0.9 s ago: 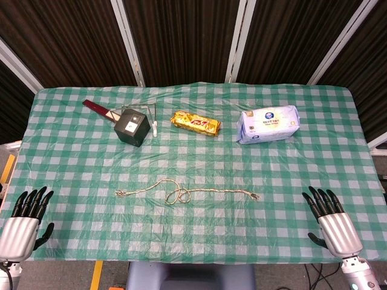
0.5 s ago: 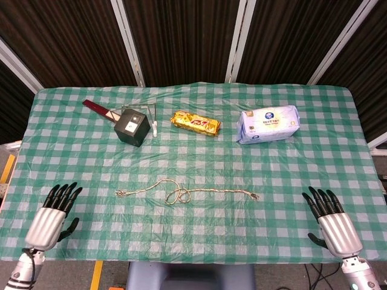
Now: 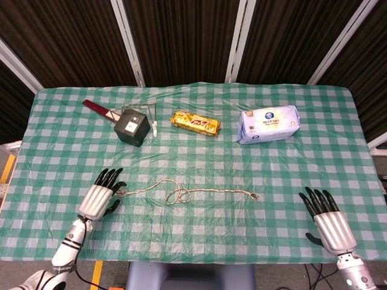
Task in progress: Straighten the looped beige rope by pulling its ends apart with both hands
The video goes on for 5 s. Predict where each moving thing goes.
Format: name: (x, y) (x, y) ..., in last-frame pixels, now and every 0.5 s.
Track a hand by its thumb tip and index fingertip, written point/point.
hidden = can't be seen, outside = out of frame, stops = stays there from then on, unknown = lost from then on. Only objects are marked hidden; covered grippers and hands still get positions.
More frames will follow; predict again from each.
left robot hand: (119, 200)/(126, 184) (124, 197)/(128, 188) (123, 195)/(126, 191) (123, 196)/(125, 192) (123, 198)/(124, 195) (120, 196)/(122, 193) (118, 195)/(119, 192) (117, 196)/(119, 193) (115, 195)/(116, 192) (103, 189)/(104, 185) (93, 183)/(95, 179)
right robot hand: (306, 234)/(300, 193) (309, 233)/(303, 192) (310, 233)/(304, 192) (309, 233)/(303, 192) (286, 223)/(274, 184) (250, 206)/(241, 184) (238, 192)/(235, 184) (245, 192)/(242, 184) (250, 192)/(247, 184) (263, 186)/(260, 178) (280, 181)/(279, 173)

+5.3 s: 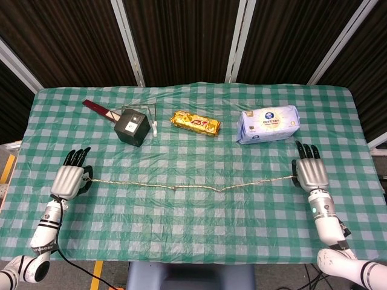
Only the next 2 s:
beige rope: (193, 186) (199, 182) (203, 183) stops
left robot hand: (90, 181)/(91, 177) (88, 180)/(89, 176) (91, 182)/(91, 178) (95, 186)/(97, 177) (94, 188)/(100, 162)
right robot hand: (294, 178)/(294, 172) (309, 181)/(310, 175) (313, 184)/(314, 178) (309, 188)/(309, 181) (310, 192)/(310, 184)

